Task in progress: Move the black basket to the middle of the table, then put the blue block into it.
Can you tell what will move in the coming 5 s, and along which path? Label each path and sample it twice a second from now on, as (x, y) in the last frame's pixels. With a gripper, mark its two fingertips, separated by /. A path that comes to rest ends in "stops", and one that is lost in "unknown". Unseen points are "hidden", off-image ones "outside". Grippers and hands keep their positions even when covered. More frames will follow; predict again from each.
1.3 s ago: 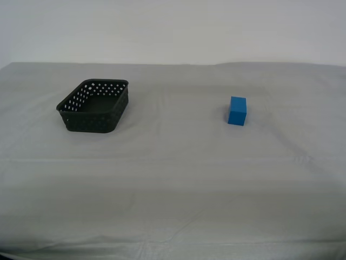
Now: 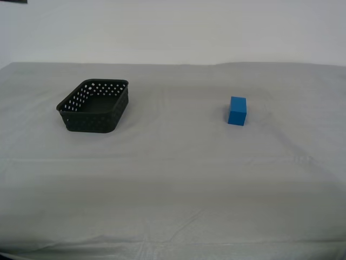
black perforated basket: (94, 106) (94, 106) (94, 106) (94, 106) (93, 106) (104, 102) (134, 92) (164, 82) (176, 96) (174, 103) (172, 108)
left gripper: outside outside (55, 86)/(72, 84) (60, 94)/(78, 93) (64, 104)/(78, 104) (81, 99)/(85, 100) (111, 91)/(114, 91) (141, 82)/(144, 82) (152, 96)/(156, 96) (145, 81)/(154, 81) (124, 63)/(135, 64)

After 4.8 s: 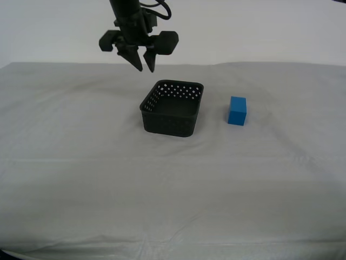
blue block: (237, 111) (237, 111) (237, 111) (237, 111) (236, 111) (231, 108) (222, 92) (200, 66) (181, 76) (176, 109) (176, 109)
left gripper: (141, 71)/(152, 72) (96, 49)/(107, 51) (76, 47)/(88, 50) (78, 48)/(89, 50) (82, 48)/(93, 50) (85, 48)/(95, 49) stops
right gripper: outside (285, 36)/(288, 37) (242, 70)/(265, 75) (233, 81)/(258, 87) (229, 102)/(253, 109) (222, 109)/(243, 113) (214, 95)/(231, 98) (193, 68)/(211, 74) (174, 67)/(195, 74) (168, 64)/(196, 75) (169, 64)/(195, 74)

